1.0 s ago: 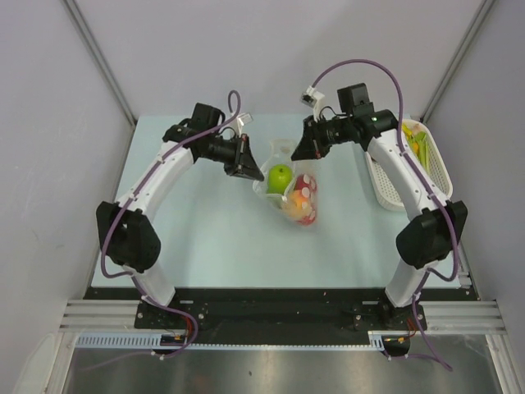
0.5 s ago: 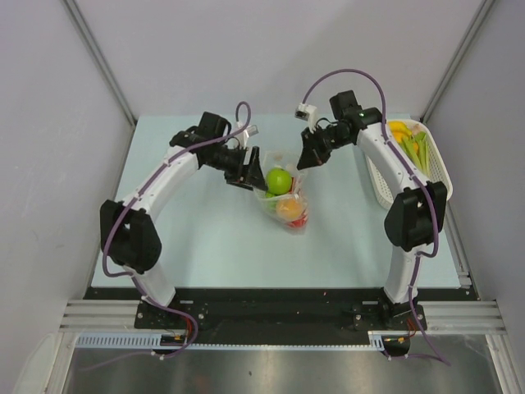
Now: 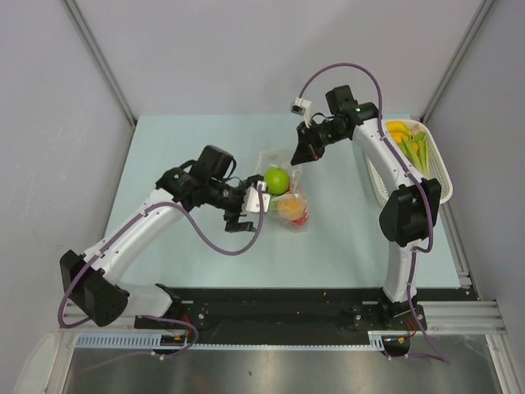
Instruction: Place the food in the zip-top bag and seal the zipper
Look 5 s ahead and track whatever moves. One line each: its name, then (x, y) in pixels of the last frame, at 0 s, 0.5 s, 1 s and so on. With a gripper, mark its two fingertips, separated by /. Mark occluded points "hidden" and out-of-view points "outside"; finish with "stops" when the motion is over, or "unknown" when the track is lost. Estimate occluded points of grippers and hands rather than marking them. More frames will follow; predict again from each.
clear zip-top bag of fruit: (285, 191) (284, 192) (285, 195) (285, 197) (287, 195) (288, 193) (288, 193) (288, 194) (287, 198) (286, 202) (287, 203)
robot's left gripper: (263, 199)/(257, 229) (275, 214)/(275, 214) (282, 209)/(282, 209) (286, 207)/(286, 207) (290, 202)/(290, 202) (290, 202)/(290, 202) (291, 203)/(291, 203) (290, 199)/(291, 204) (304, 169)/(304, 185) (309, 187)/(307, 195) (306, 186)/(306, 188)
robot's right gripper: (291, 163)/(291, 163) (278, 170)/(279, 167) (315, 171)/(324, 156) (323, 199)/(330, 182) (309, 209)/(316, 190) (307, 192)/(310, 186) (305, 191)/(305, 191) stops

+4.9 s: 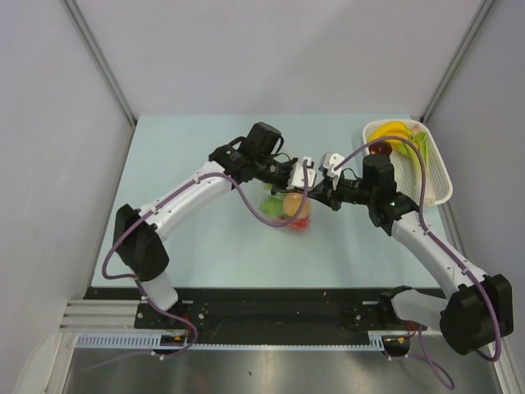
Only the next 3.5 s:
clear zip-top bag of fruit: (286, 202) (290, 204) (294, 199) (297, 195) (289, 204) (270, 232) (275, 220) (276, 213)
robot's left gripper: (307, 189)/(306, 191) (301, 182)/(300, 184) (276, 168)/(276, 171) (249, 160)/(249, 161) (235, 166)/(235, 168) (223, 203)/(223, 204) (226, 175)/(231, 182) (209, 146)/(229, 156)
robot's right gripper: (306, 194)/(306, 194) (312, 192)/(312, 192) (325, 189)/(325, 189) (334, 186)/(334, 186) (325, 200)/(325, 200) (310, 208)/(310, 208) (309, 187)/(314, 181) (326, 160)/(345, 150)

